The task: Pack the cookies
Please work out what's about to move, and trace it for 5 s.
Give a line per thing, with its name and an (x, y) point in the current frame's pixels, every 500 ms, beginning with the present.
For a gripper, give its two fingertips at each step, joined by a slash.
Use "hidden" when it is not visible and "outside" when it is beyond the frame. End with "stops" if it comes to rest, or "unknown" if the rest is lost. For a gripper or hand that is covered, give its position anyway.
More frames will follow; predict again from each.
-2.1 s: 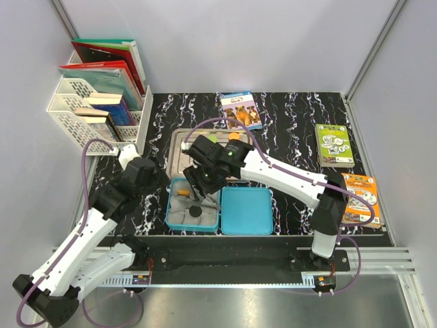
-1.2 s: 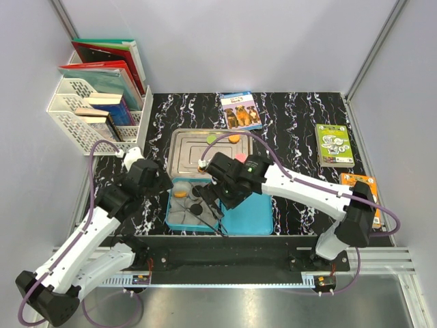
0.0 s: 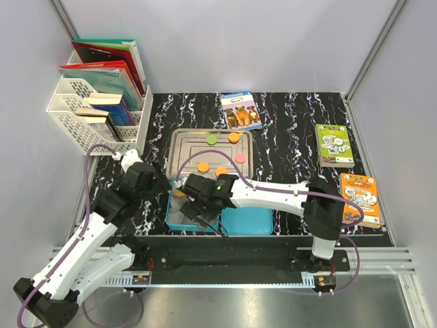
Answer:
black tongs: (204, 213) (204, 213) (201, 213) (202, 212) (204, 209) (212, 194) (224, 171) (234, 150) (237, 140) (236, 143) (236, 147)
robot's right gripper: (201, 226)/(215, 209) (201, 224)/(214, 209) (202, 224)/(211, 214) (205, 222)/(210, 216) (207, 217)/(211, 212) (210, 199)/(213, 195) (237, 165)/(240, 164) (241, 146)/(243, 146) (239, 139)/(241, 139) (234, 140)/(245, 140) (239, 147)/(250, 147)

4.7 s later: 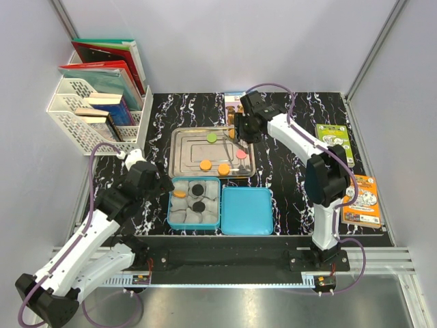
black tongs: (236, 144) (237, 150) (237, 151) (235, 153) (234, 154) (234, 154) (234, 154) (234, 154) (234, 154) (234, 155) (232, 132)
robot's left gripper: (147, 190)/(170, 181) (147, 190)/(170, 181) (147, 190)/(170, 181) (148, 190)/(171, 181) (160, 175)/(184, 168) (215, 138)/(238, 140) (224, 153)/(245, 156) (223, 159)/(244, 160) (226, 160)/(242, 160) (230, 160)/(235, 160) (229, 135)/(235, 136)
robot's right gripper: (235, 142)/(246, 142) (239, 148)/(249, 149) (237, 150)/(248, 151) (239, 151)/(246, 152) (243, 138)/(254, 140) (261, 139)/(283, 142) (262, 147)/(284, 151) stops

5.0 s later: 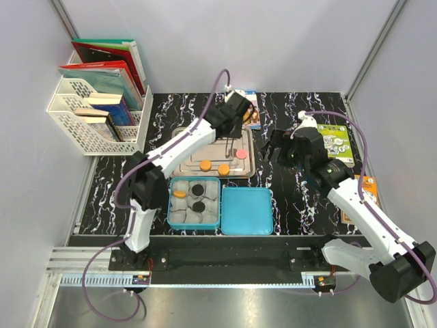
black tongs: (232, 131) (212, 134) (190, 151) (174, 179) (182, 198) (189, 209) (192, 210) (190, 209) (181, 190) (159, 170) (152, 171)
orange cookie: hidden (211, 118) (196, 132) (181, 154) (191, 174) (200, 190) (206, 202) (212, 208) stops
robot's left gripper: (229, 132)/(235, 133) (199, 132)/(205, 132) (184, 151)/(191, 151) (169, 187)/(176, 188) (176, 213)/(182, 214) (187, 214)/(193, 216) (187, 213)/(195, 215) (188, 213)/(193, 214) (185, 193)/(187, 194) (151, 167)/(153, 166) (150, 176)/(153, 175)
robot's right gripper: (262, 150)/(284, 154) (261, 152)/(282, 156) (259, 154)/(280, 158) (256, 155)/(276, 159) (255, 156)/(276, 160) (256, 158)/(276, 163) (256, 159)/(276, 163) (256, 159)/(276, 163) (256, 160)/(277, 164) (260, 163)/(280, 167) (259, 166)/(279, 170)

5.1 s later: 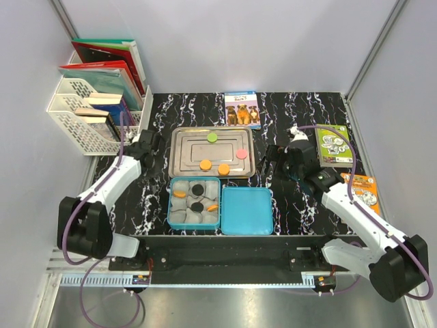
black tongs: (152, 172) (153, 189) stops
blue tin lid: (247, 210) (247, 210) (247, 210) (247, 210) (245, 209) (245, 201) (246, 173) (244, 151) (253, 145) (264, 138) (263, 121)
robot's left gripper: (149, 178)/(152, 177) (149, 192)/(165, 186) (144, 179)/(167, 170) (157, 178)/(180, 171) (160, 178)/(184, 173) (162, 178)/(186, 174) (164, 179)/(188, 174) (180, 167)/(206, 173) (179, 162)/(206, 170) (187, 166)/(211, 175) (209, 167)/(229, 182)
robot's right gripper: (258, 167)/(278, 170) (258, 168)/(278, 172) (260, 177)/(279, 180) (259, 206)/(272, 208) (265, 211)/(273, 213) (269, 211)/(269, 211) (273, 183)/(273, 183) (272, 158)/(272, 158) (268, 141)/(268, 141) (283, 145)/(283, 145) (289, 126)/(289, 126)

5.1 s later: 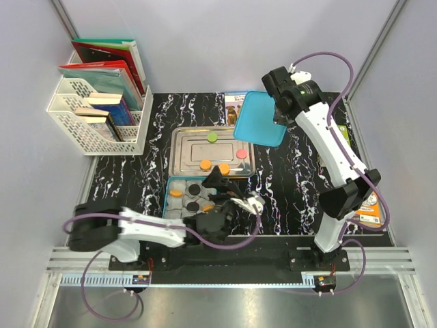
blue tin lid: (262, 119) (254, 123) (245, 131) (242, 135) (223, 121) (181, 90) (193, 125) (206, 146) (217, 157) (217, 168) (217, 169)
robot's left gripper: (218, 167)/(234, 182) (243, 168)/(245, 178) (233, 154)/(237, 164) (235, 146)/(236, 148) (233, 146)/(233, 147) (171, 112)/(173, 112) (196, 145)/(197, 146) (206, 159)/(206, 159) (208, 175)/(207, 175) (208, 181)/(208, 181) (209, 181)/(209, 181)
robot's right gripper: (288, 123)/(288, 123) (279, 126)/(279, 126) (270, 132)/(270, 132) (267, 140)/(267, 140) (263, 139)/(273, 140) (285, 129)/(310, 137) (246, 149)/(267, 152) (248, 162)/(263, 164) (254, 153)/(265, 154) (250, 150)/(261, 147) (242, 159)/(249, 158)

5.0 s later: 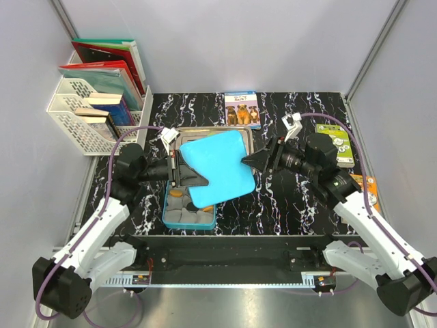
blue tin lid: (217, 169) (216, 171) (219, 176) (210, 180) (191, 190) (188, 192) (189, 194) (190, 196) (190, 199) stops
robot's left gripper: (209, 181)/(209, 181) (208, 183)/(208, 183) (198, 170)/(207, 170) (146, 172)/(166, 160) (138, 184)/(158, 171) (142, 189)/(159, 179) (145, 190)/(162, 180) (147, 190)/(163, 181) (152, 189)/(166, 181) (163, 186)/(175, 181) (177, 190)/(182, 188)
robot's right gripper: (243, 159)/(250, 158) (240, 160)/(240, 159) (242, 164)/(242, 164) (238, 174)/(238, 174) (212, 180)/(212, 180) (204, 188)/(204, 188) (213, 188)/(213, 188) (212, 192)/(212, 192) (211, 195)/(211, 195) stops

